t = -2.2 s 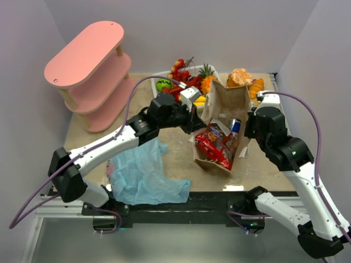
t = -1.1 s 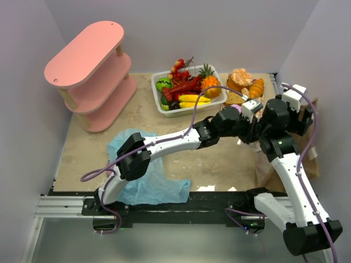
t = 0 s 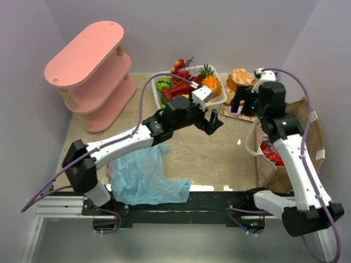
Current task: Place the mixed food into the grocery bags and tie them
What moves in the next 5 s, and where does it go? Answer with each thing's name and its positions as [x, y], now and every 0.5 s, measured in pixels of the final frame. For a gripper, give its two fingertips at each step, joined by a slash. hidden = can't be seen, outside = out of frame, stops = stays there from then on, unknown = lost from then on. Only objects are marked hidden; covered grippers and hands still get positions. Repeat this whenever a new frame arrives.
brown paper bag: [290, 145] [290, 145] [297, 144] [301, 144] [298, 146] stops
light blue plastic bag: [145, 170] [145, 170] [145, 170] [145, 170] [145, 172] [159, 162] [166, 150] [172, 149] [181, 148] [185, 146] [181, 135]
robot's left gripper: [207, 109]/[222, 122] [170, 106]/[187, 117] [164, 114]/[180, 126] [148, 119]/[165, 130] [138, 136]/[152, 141] [172, 133]/[172, 133] [177, 119]/[177, 119] [177, 118]/[179, 125] [174, 116]/[188, 133] [171, 131]/[191, 138] [170, 134]/[171, 134]
robot's right gripper: [231, 103]/[249, 104] [225, 138]/[243, 141] [244, 143]/[261, 150] [249, 134]/[267, 142] [225, 116]/[243, 118] [195, 129]/[207, 120] [187, 136]/[198, 123] [194, 125]/[195, 124] [201, 118]/[201, 118] [200, 116]/[200, 116] [207, 116]/[207, 116]

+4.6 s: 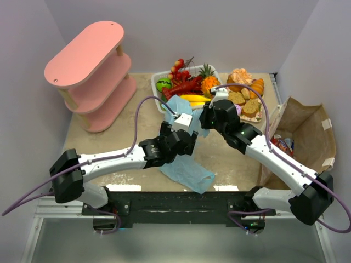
light blue plastic bag: [186, 145] [179, 132] [180, 136] [178, 146] [174, 156] [174, 153] [173, 154] [173, 153] [173, 148] [172, 144] [171, 142]
toy pineapple: [210, 82] [210, 82] [210, 82] [210, 82] [210, 82] [210, 83] [210, 83] [209, 82] [206, 72] [183, 120] [187, 144]
robot's left gripper: [171, 134]/[190, 141] [171, 128]/[171, 128] [167, 128]/[167, 128] [167, 143]/[167, 143] [165, 147]/[165, 147] [165, 146]/[165, 146] [165, 146]/[165, 146] [164, 146]/[164, 146] [164, 141]/[164, 141] [164, 135]/[164, 135] [164, 132]/[164, 132]
robot's right gripper: [199, 116]/[200, 116] [210, 115]/[210, 115] [195, 116]/[214, 108] [198, 94]/[218, 90] [195, 78]/[214, 74] [198, 78]/[214, 73] [207, 74]/[212, 72] [208, 68]/[208, 68] [205, 55]/[205, 55] [183, 106]/[183, 106] [182, 132]/[182, 132]

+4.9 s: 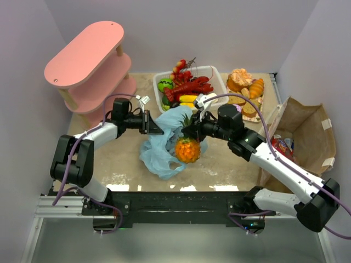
light blue plastic bag: [172, 141] [169, 143] [168, 144] [169, 145] [179, 149] [181, 155] [179, 158] [177, 160] [177, 155] [181, 146] [180, 147]
toy pineapple: [187, 142] [183, 155] [179, 160] [183, 153] [191, 141] [210, 153] [215, 165] [213, 167] stops
robot's left gripper: [164, 132]/[164, 132] [163, 133]/[163, 133] [163, 134]/[163, 134] [163, 134]/[163, 134] [180, 143]/[180, 143] [185, 146]/[185, 146] [170, 129]/[180, 133] [148, 139]/[166, 145] [149, 162]/[158, 164] [152, 132]/[162, 134] [136, 126]/[153, 131]
robot's right gripper: [182, 130]/[182, 130] [176, 146]/[176, 146] [169, 153]/[169, 152] [175, 145]/[175, 145] [183, 123]/[183, 123] [188, 115]/[189, 115] [188, 113]/[189, 113] [185, 135]/[201, 125] [175, 177]/[181, 166] [168, 185]/[177, 173] [166, 184]/[175, 174]

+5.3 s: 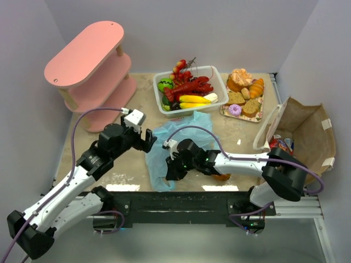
light blue plastic bag: [179, 148] [179, 139] [179, 133] [179, 133] [182, 133] [183, 129] [180, 123] [180, 123] [180, 123] [182, 121] [182, 119]
toy pineapple: [213, 167] [213, 167] [213, 167] [213, 167] [213, 167] [213, 167] [213, 167] [213, 167] [214, 168] [204, 168] [191, 147]
robot's left gripper: [141, 128]/[156, 137] [153, 124]/[163, 141] [154, 127]/[164, 144] [154, 127]/[164, 142] [159, 135]/[159, 136] [164, 122]/[164, 122] [161, 115]/[161, 115] [161, 117]/[161, 117] [160, 118]/[160, 118] [160, 117]/[160, 117] [164, 117]/[164, 117]
robot's right gripper: [166, 179]/[167, 178] [153, 137]/[153, 137] [155, 126]/[155, 126] [155, 126]/[155, 126] [154, 125]/[154, 125] [183, 122]/[197, 110] [181, 165]/[194, 149] [187, 172]/[195, 154] [197, 168]/[201, 157] [186, 157]/[187, 156] [173, 120]/[173, 120]

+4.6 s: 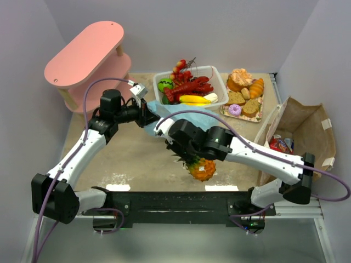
light blue plastic bag: [182, 121] [182, 119] [181, 117] [176, 122] [165, 130] [158, 133] [157, 135] [157, 136] [157, 136] [159, 135] [160, 133]
toy pineapple: [197, 164] [189, 140] [181, 116] [177, 119] [171, 133] [167, 141] [163, 143] [162, 144] [162, 144] [163, 144] [166, 144]
yellow banana bunch: [195, 101] [195, 101] [195, 101] [195, 101] [195, 101] [195, 101] [195, 101] [195, 101] [195, 101] [191, 96] [185, 89]
robot's left gripper: [160, 117]/[160, 117] [165, 118]/[165, 118] [165, 120]/[165, 120] [165, 120]/[165, 120] [157, 107]/[157, 107] [153, 106]/[153, 106] [147, 110]/[147, 110] stops
robot's right gripper: [178, 150]/[179, 149] [173, 116]/[173, 115] [173, 107]/[173, 106] [169, 108]/[170, 107] [170, 123]/[170, 123] [156, 135]/[169, 121] [161, 98]/[178, 86] [172, 103]/[188, 96] [175, 100]/[192, 96] [184, 99]/[195, 97] [189, 92]/[195, 91]

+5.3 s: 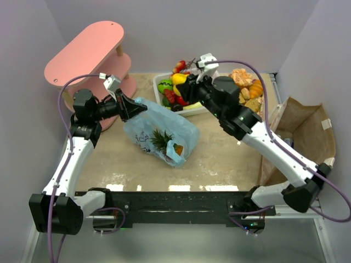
light blue plastic bag: [161, 132] [161, 133] [160, 133] [160, 133] [159, 132] [160, 131] [161, 129] [155, 141] [146, 147] [142, 147] [142, 147]
toy pineapple: [167, 145] [166, 145] [166, 145] [166, 146] [167, 146] [169, 144] hidden hidden hidden [158, 153] [157, 151]
yellow banana bunch: [182, 84] [159, 112] [158, 120] [154, 130] [149, 127] hidden hidden hidden hidden hidden hidden
robot's left gripper: [147, 107]/[147, 107] [145, 109]/[145, 109] [141, 107]/[141, 107] [141, 109]/[141, 109] [142, 112]/[142, 112] [141, 109]/[141, 109] [139, 103]/[139, 103] [137, 103]/[137, 103] [138, 104]/[138, 104] [129, 102]/[129, 102] [123, 103]/[123, 103]
robot's right gripper: [177, 86]/[183, 83] [157, 116]/[160, 112] [158, 124]/[160, 120] [154, 132]/[156, 128] [147, 127]/[150, 124] [148, 132]/[153, 129] [146, 140]/[161, 128] [148, 130]/[163, 115] [160, 129]/[176, 116] [185, 93]/[203, 87] [229, 98]/[240, 100]

